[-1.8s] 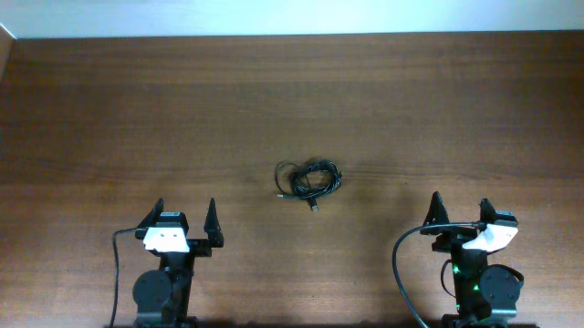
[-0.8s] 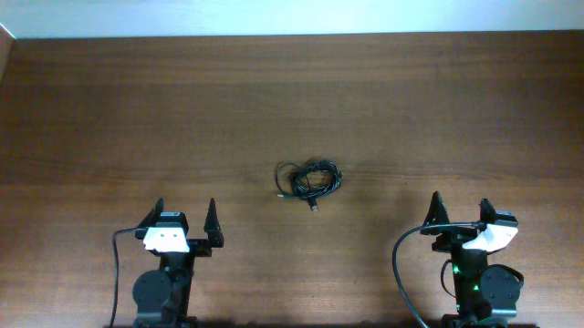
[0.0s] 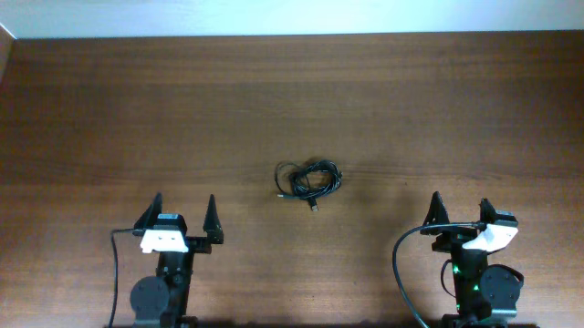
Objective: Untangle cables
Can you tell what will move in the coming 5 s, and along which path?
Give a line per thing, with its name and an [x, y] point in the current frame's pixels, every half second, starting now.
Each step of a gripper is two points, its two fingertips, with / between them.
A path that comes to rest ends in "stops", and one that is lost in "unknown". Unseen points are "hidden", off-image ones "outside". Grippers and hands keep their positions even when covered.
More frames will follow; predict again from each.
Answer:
black cable bundle: [312, 180] [312, 180] [312, 180] [312, 180] [312, 180] [312, 180] [323, 182] [313, 184] [304, 185] [294, 187] [295, 186]
robot's left gripper: [162, 194]/[212, 196] [172, 178]/[223, 189] [232, 151]/[271, 166] [265, 123]/[303, 152] [284, 124]/[306, 162] [313, 146]/[318, 173] [335, 168]/[335, 168] [263, 155]/[263, 155] [258, 196]/[281, 190] [254, 205]/[274, 189] [280, 181]/[295, 169]

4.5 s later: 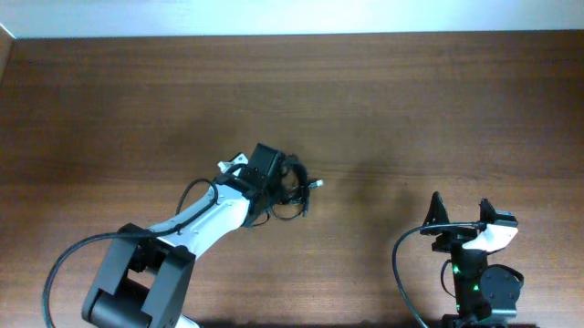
black cable bundle: [294, 187] [295, 186] [296, 184] [298, 181] [300, 178] [310, 175] [321, 190] [326, 206] [321, 209] [307, 202] [287, 190]
robot's left gripper: [254, 205]/[274, 189] [280, 181]/[295, 169] [284, 198]/[284, 198] [292, 184]/[293, 181] [283, 189]/[287, 181] [298, 149]/[298, 149] [319, 217]/[319, 217] [298, 207]/[298, 207] [334, 193]/[372, 185] [311, 177]/[318, 200] [276, 127]/[279, 129]

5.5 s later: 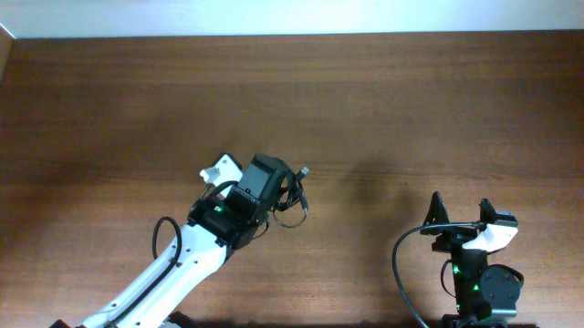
black cable bundle: [288, 193] [293, 208] [290, 217] [298, 205] [309, 190] [315, 178] [305, 172] [296, 167] [294, 167] [295, 169] [303, 174]
robot's left gripper: [259, 189]/[259, 189] [269, 205]/[272, 198] [252, 236]/[265, 214] [259, 213]/[259, 213] [303, 198]/[303, 198] [309, 200]/[309, 200] [216, 145]/[216, 145] [254, 166]/[254, 166] [250, 159]/[250, 159] [267, 175]/[267, 175] [242, 159]/[244, 158]
robot's right gripper: [437, 194]/[482, 201] [373, 242]/[385, 226] [371, 247]/[381, 233] [375, 236]/[382, 230] [322, 233]/[336, 218] [309, 237]/[320, 217] [301, 239]/[304, 224] [304, 194]/[307, 198] [288, 220]/[296, 208] [301, 204]/[301, 204] [296, 231]/[296, 231]

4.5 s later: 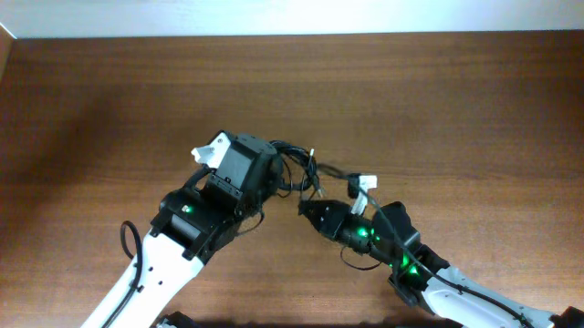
black cable bundle: [295, 169] [303, 174] [312, 179] [327, 181] [316, 181] [299, 179] [299, 190] [305, 207] [301, 214] [292, 192] [292, 179]
robot's left gripper: [267, 175]/[267, 175] [242, 159]/[244, 158] [289, 161]/[289, 161] [309, 172]/[309, 172] [279, 155]/[279, 155] [279, 168]/[279, 168] [280, 191]/[280, 190] [240, 200]/[284, 183] [289, 221]/[289, 220] [286, 191]/[287, 191] [304, 188]/[304, 188]
robot's right gripper: [301, 204]/[301, 204] [296, 231]/[296, 231] [319, 225]/[328, 216] [315, 196]/[320, 197] [311, 219]/[312, 218] [308, 223]/[320, 223] [318, 194]/[325, 203] [321, 206]/[322, 207] [319, 211]/[319, 212] [330, 232]/[333, 234] [313, 218]/[320, 221]

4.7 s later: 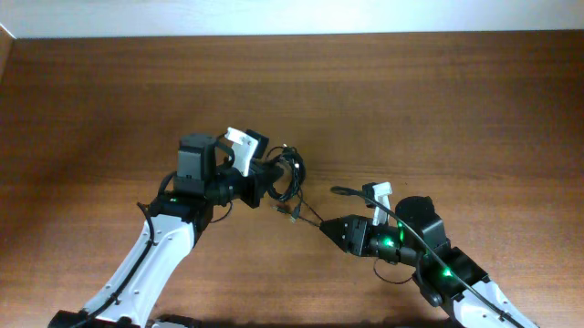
black cable bundle: [288, 178] [295, 180] [301, 181] [300, 175] [308, 149] [312, 142] [312, 143] [299, 168] [273, 192] [262, 198] [265, 196]
robot's left gripper: [280, 170]/[280, 171] [292, 179]/[293, 179] [304, 183]/[305, 183] [293, 185]/[295, 184] [263, 153]/[268, 147] [227, 155]/[258, 134] [223, 180]/[256, 157] [223, 180]/[256, 157] [208, 179]/[224, 170] [244, 205]/[253, 199] [264, 177]/[265, 177]
robot's right gripper: [323, 226]/[332, 228] [301, 220]/[307, 225] [304, 201]/[310, 207] [296, 210]/[296, 210] [299, 256]/[299, 256] [335, 194]/[365, 201] [313, 133]/[342, 119] [318, 135]/[318, 135] [311, 172]/[312, 171] [272, 180]/[272, 180] [261, 197]/[261, 197]

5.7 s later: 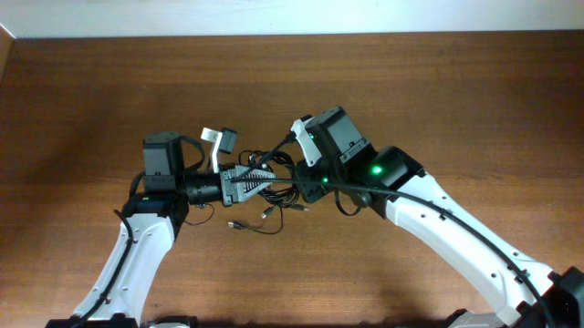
black cable bundle: [272, 186] [261, 172] [307, 191] [278, 211] [274, 217] [277, 220] [280, 213] [283, 208] [291, 208] [281, 196] [245, 180]
robot's left gripper: [274, 178]/[274, 178] [269, 158]/[269, 158] [251, 172]/[253, 169] [232, 165]/[257, 167] [229, 159]/[256, 181] [240, 172]/[251, 188] [261, 181]/[265, 192] [261, 165]/[268, 182] [287, 189]/[287, 189] [268, 168]/[268, 168] [223, 192]/[223, 192]
robot's right gripper: [299, 172]/[300, 172] [273, 187]/[273, 187] [298, 192]/[298, 192] [296, 206]/[296, 206] [293, 211]/[293, 210] [295, 209]/[295, 209] [295, 206]/[295, 206] [296, 208]/[296, 208] [293, 209]/[293, 208] [295, 201]/[295, 201] [304, 215]/[321, 186]

